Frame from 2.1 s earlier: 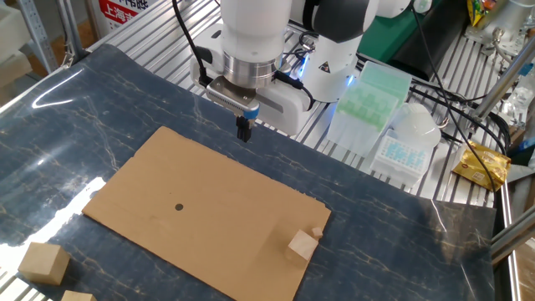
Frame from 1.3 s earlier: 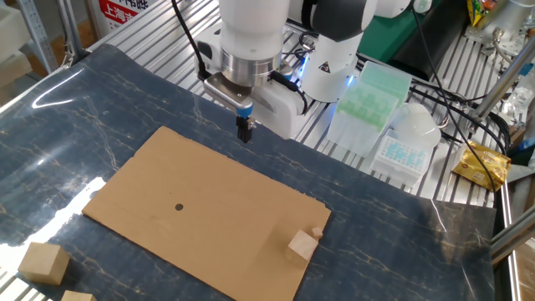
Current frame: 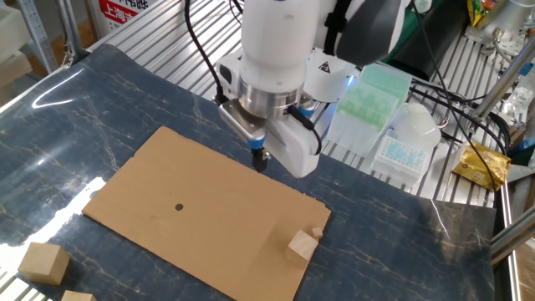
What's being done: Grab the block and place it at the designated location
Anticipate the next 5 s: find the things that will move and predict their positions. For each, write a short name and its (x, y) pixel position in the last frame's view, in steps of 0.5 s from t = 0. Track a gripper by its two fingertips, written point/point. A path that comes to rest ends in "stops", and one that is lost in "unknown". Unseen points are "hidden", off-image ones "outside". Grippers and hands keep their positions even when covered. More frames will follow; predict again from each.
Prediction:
gripper: (257, 171)/(257, 171) (256, 172)/(256, 172) (256, 172)/(256, 172) (258, 175)/(258, 175) (262, 189)/(262, 189) (282, 211)/(282, 211) (295, 224)/(295, 224) (301, 230)/(301, 230) (304, 228)/(304, 228) stops

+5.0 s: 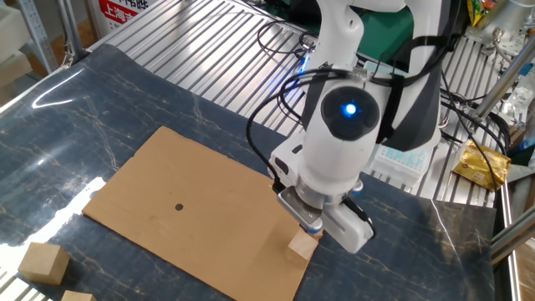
gripper: (305, 228)/(305, 228) (309, 236)/(309, 236) (305, 242)/(305, 242) (303, 244)/(303, 244) (303, 243)/(303, 243) (303, 243)/(303, 243) (303, 243)/(303, 243) (289, 231)/(320, 258) (291, 234)/(321, 260) stops

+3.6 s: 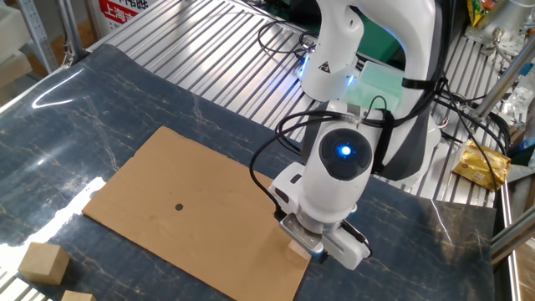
large wooden cube: (301, 248) (301, 249) (301, 249) (302, 249) (302, 249) (302, 250) (303, 250) (301, 246) (297, 238) (290, 232) (277, 228)
gripper: (289, 231)/(320, 258) (291, 234)/(321, 260) (291, 236)/(322, 262) (290, 237)/(321, 262) (290, 237)/(321, 262) (290, 237)/(321, 262) (290, 237)/(321, 262) (297, 242)/(313, 255) (295, 231)/(311, 245) (289, 225)/(305, 239) (277, 221)/(293, 235)

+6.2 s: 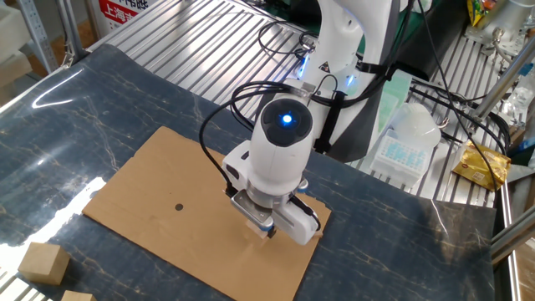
large wooden cube: (258, 228) (257, 228) (254, 226) (243, 219) (229, 212) (208, 205) (191, 200) (184, 201) (177, 201) stops
gripper: (253, 220)/(269, 233) (254, 219)/(269, 233) (255, 218)/(267, 234) (246, 211)/(259, 227) (223, 200)/(236, 214) (202, 194)/(216, 206) (186, 191)/(201, 201) (175, 189)/(191, 199) (170, 191)/(186, 200) stops

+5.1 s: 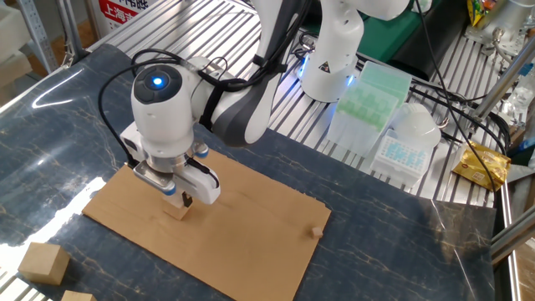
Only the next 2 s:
gripper: (171, 194)/(186, 203) (171, 194)/(186, 203) (163, 189)/(193, 207) (164, 179)/(194, 198) (173, 167)/(204, 187)

